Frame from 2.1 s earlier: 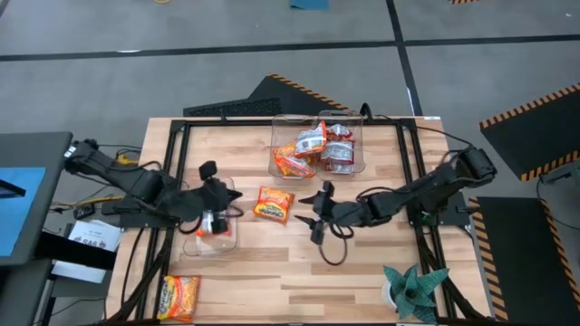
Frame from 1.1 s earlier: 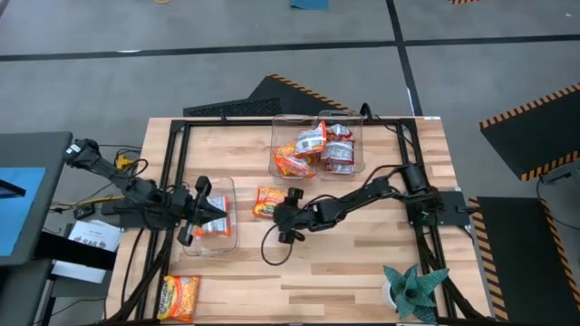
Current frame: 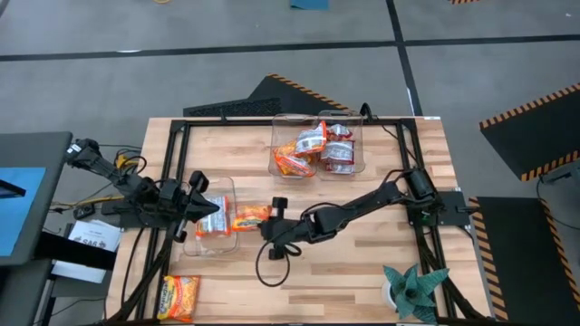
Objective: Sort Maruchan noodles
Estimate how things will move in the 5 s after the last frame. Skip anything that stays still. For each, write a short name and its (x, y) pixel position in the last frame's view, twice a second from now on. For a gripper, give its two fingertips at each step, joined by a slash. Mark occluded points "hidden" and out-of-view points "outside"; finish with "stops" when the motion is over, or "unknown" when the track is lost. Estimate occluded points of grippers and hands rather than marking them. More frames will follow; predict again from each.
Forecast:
orange Maruchan noodle packet: (253, 217) (230, 214) (214, 223) (207, 226) (207, 241) (209, 241) (209, 241) (209, 241) (211, 240) (216, 237) (220, 235)
orange noodle packet with white label: (213, 216) (209, 216) (208, 216) (208, 216) (209, 216) (209, 216) (210, 216) (210, 215) (213, 213) (220, 209) (226, 206)
robot's left gripper: (218, 208)/(218, 208) (217, 207)/(217, 207) (216, 206)/(216, 206) (216, 206)/(216, 206) (216, 206)/(216, 206) (221, 210)/(221, 210) (232, 199)/(232, 199) (229, 197)/(229, 197) (245, 195)/(245, 195) (241, 205)/(241, 205) (194, 294)/(194, 294)
robot's right gripper: (258, 225)/(258, 225) (240, 217)/(240, 217) (227, 226)/(227, 226) (215, 228)/(215, 227) (219, 229)/(219, 219) (268, 212)/(267, 207) (307, 210)/(307, 209) stops

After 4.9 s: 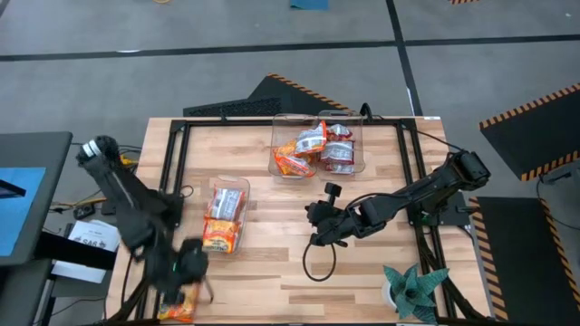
orange Maruchan noodle packet: (220, 235) (220, 235) (220, 235) (226, 225) (234, 212) stops
orange Maruchan noodle packet: (179, 298) (190, 299) (202, 300) (239, 272) (283, 238) (283, 238) (283, 238) (280, 236) (277, 233) (275, 231) (260, 224)
orange noodle packet with white label: (226, 206) (226, 206) (226, 206) (224, 198) (222, 188) stops
clear plastic container: (219, 215) (219, 215) (219, 215) (222, 206) (225, 196) stops
robot's left gripper: (205, 281)/(205, 281) (173, 303)/(173, 303) (199, 293)/(199, 293) (255, 278)/(255, 278) (277, 238)/(277, 238) (272, 240)/(272, 240) (244, 234)/(244, 234) (233, 227)/(233, 227) (233, 227)/(233, 227) (233, 227)/(233, 227) (228, 208)/(228, 208)
robot's right gripper: (306, 208)/(306, 207) (306, 208)/(306, 207) (305, 206)/(306, 204) (306, 206)/(306, 205) (306, 206)/(306, 205) (306, 208)/(307, 207) (299, 231)/(299, 227) (297, 247)/(297, 229) (293, 245)/(291, 228) (298, 234)/(298, 232) (283, 240)/(283, 238)

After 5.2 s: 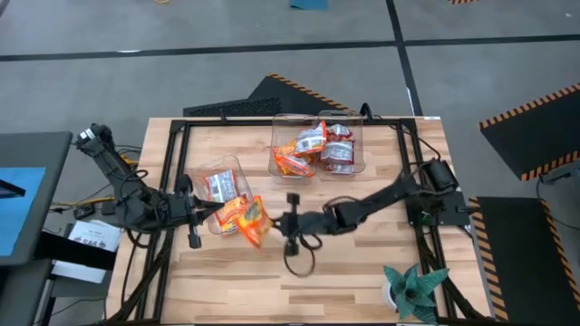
orange Maruchan noodle packet: (232, 214) (239, 213) (246, 213) (253, 213) (259, 214) (265, 214) (256, 224) (242, 228) stops
orange Maruchan noodle packet: (255, 222) (247, 219) (239, 216) (237, 214) (243, 215) (249, 215) (242, 221) (231, 222) stops
orange noodle packet with white label: (222, 188) (226, 189) (230, 190) (234, 191) (237, 192) (241, 193) (239, 196) (235, 198) stops
clear plastic container: (224, 196) (229, 196) (234, 196) (240, 197) (245, 198) (251, 199) (246, 205) (237, 208) stops
robot's left gripper: (224, 203)/(224, 203) (222, 202)/(222, 202) (222, 203)/(222, 203) (223, 206)/(223, 206) (229, 207)/(229, 207) (230, 206)/(230, 206) (230, 206)/(230, 206) (230, 206)/(230, 206) (237, 186)/(237, 186) (231, 193)/(231, 193) (226, 203)/(226, 203)
robot's right gripper: (269, 225)/(269, 224) (241, 207)/(241, 206) (244, 212)/(245, 195) (286, 208)/(288, 190) (299, 209)/(302, 196) (291, 204)/(291, 203) (281, 217)/(281, 217) (267, 235)/(267, 234) (279, 223)/(279, 222) (307, 215)/(307, 214) (329, 212)/(329, 212)

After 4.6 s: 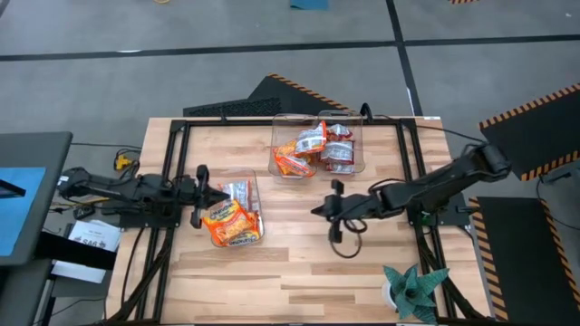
robot's right gripper: (311, 214)/(311, 213) (334, 211)/(334, 210) (355, 191)/(355, 191) (360, 195)/(360, 195) stops

